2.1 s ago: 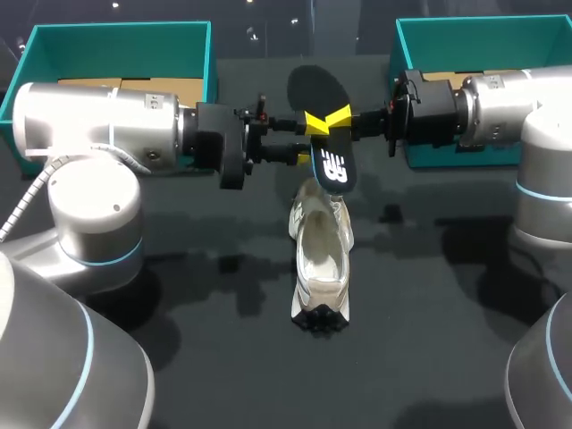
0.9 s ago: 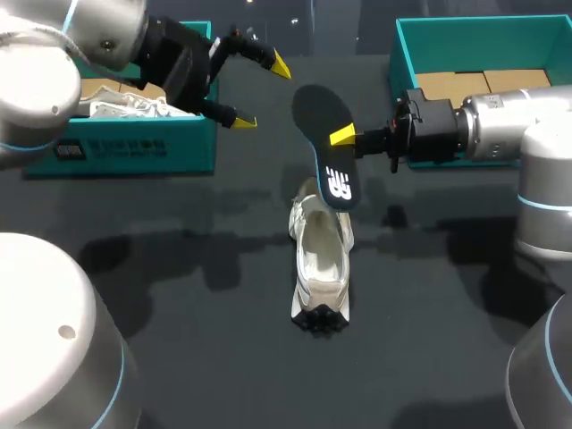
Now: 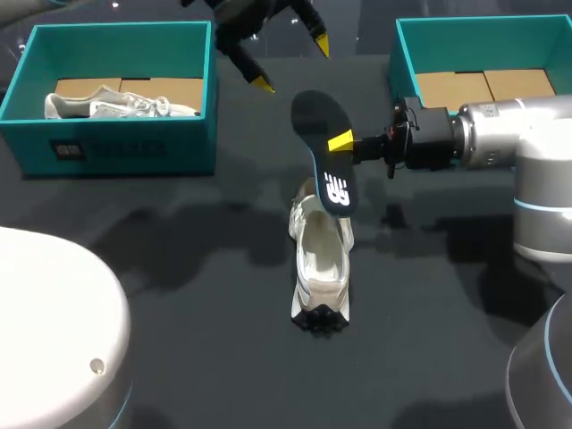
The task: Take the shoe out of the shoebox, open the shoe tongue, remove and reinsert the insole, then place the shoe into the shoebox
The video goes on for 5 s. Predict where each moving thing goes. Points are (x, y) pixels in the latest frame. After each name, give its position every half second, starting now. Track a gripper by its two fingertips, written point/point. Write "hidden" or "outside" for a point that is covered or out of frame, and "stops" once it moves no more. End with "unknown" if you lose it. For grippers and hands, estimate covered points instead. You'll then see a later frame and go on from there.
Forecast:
robot's left gripper: (324, 58)/(276, 89) (335, 77)/(280, 88) (343, 87)/(288, 86) (344, 85)/(288, 92) (324, 75)/(272, 99) (316, 73)/(270, 109) (282, 87)/(242, 125) (270, 86)/(245, 131) (270, 90)/(254, 134) (275, 112)/(266, 155) (303, 120)/(295, 160)

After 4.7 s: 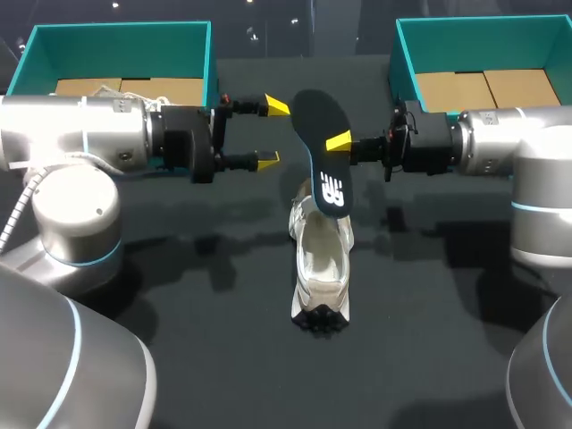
black insole: (324, 150) (325, 157) (325, 158) (326, 159) (326, 160) (316, 165) (300, 174) (292, 178) (290, 183) (311, 197) (323, 210)
robot's left gripper: (289, 116)/(280, 157) (311, 127)/(304, 158) (321, 136)/(317, 154) (329, 139)/(326, 151) (331, 144)/(330, 146) (316, 145)/(315, 147) (304, 164)/(304, 166) (302, 164)/(301, 167) (296, 175)/(295, 178) (321, 195)/(320, 198) (331, 211)/(330, 215)
robot's right gripper: (325, 148)/(325, 150) (326, 154)/(326, 156) (326, 156)/(326, 158) (327, 156)/(327, 158) (329, 157)/(329, 161) (356, 151)/(356, 176) (366, 165)/(366, 184) (371, 176)/(373, 182) (410, 211)/(402, 193) (424, 229)/(410, 198) (421, 248)/(408, 213)

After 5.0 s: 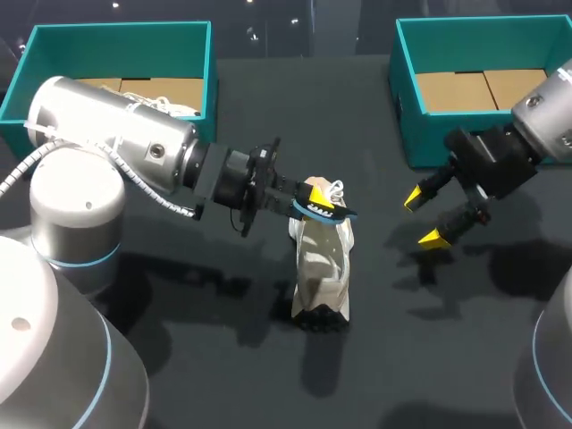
black insole: (323, 210) (322, 223) (321, 236) (321, 245) (321, 248) (321, 252) stops
robot's left gripper: (331, 211)/(330, 215) (334, 236)/(333, 239) (331, 244)/(330, 248) (330, 251)/(329, 254) (331, 255)/(330, 258) (334, 257)/(333, 261) (328, 259)/(328, 262) (329, 261)/(329, 264) (330, 259)/(330, 263) (325, 259)/(325, 262) (324, 254)/(323, 256)
robot's right gripper: (421, 248)/(408, 213) (389, 272)/(383, 230) (376, 286)/(372, 242) (363, 292)/(361, 249) (358, 296)/(358, 254) stops

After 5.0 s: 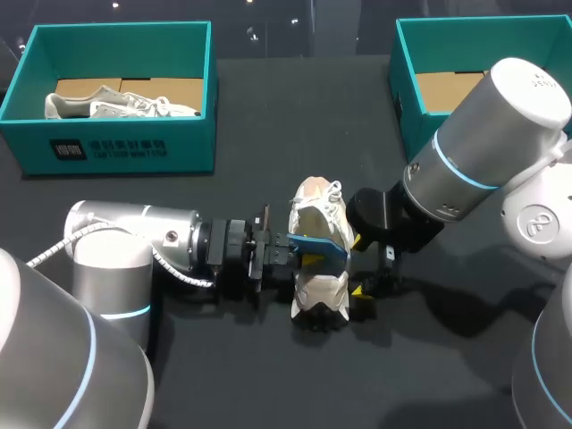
robot's left gripper: (324, 254)/(323, 256) (326, 254)/(326, 257) (331, 247)/(330, 262) (332, 257)/(331, 260) (330, 254)/(330, 257) (333, 248)/(332, 261) (330, 258)/(330, 261) (335, 246)/(333, 256) (327, 248)/(323, 269) (330, 259)/(329, 261) (335, 243)/(330, 265)

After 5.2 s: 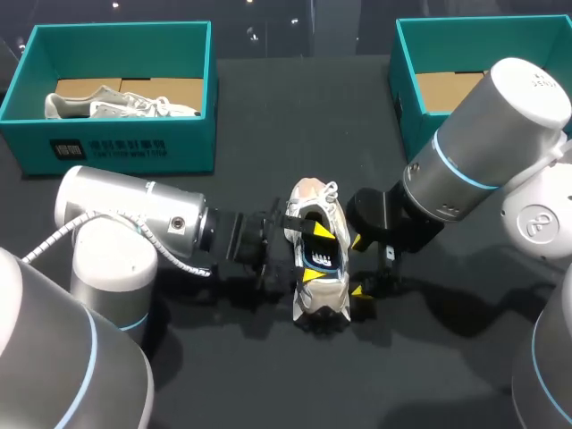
robot's left gripper: (332, 243)/(325, 273) (332, 263)/(331, 266) (336, 260)/(335, 263) (328, 250)/(318, 279) (306, 249)/(292, 274) (273, 233)/(259, 250) (244, 232)/(244, 232) (270, 229)/(270, 229) (299, 233)/(299, 233) (316, 254)/(316, 254) (316, 266)/(316, 266)
robot's right gripper: (357, 298)/(356, 256) (357, 298)/(356, 256) (357, 298)/(356, 256) (362, 294)/(361, 252) (396, 280)/(387, 238) (409, 279)/(399, 237) (455, 259)/(448, 217) (473, 264)/(465, 221) stops

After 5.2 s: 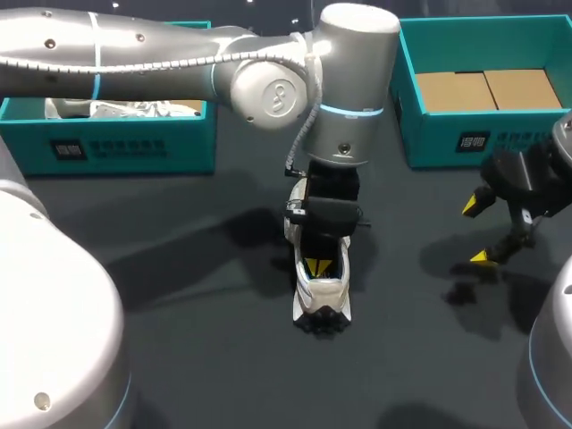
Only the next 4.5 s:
robot's left gripper: (314, 274)/(314, 274) (314, 291)/(314, 291) (323, 288)/(323, 288) (327, 290)/(327, 290) (331, 269)/(331, 269) (326, 263)/(323, 263) (340, 257)/(304, 259) (343, 246)/(301, 250) (339, 241)/(306, 243) (333, 222)/(300, 226)

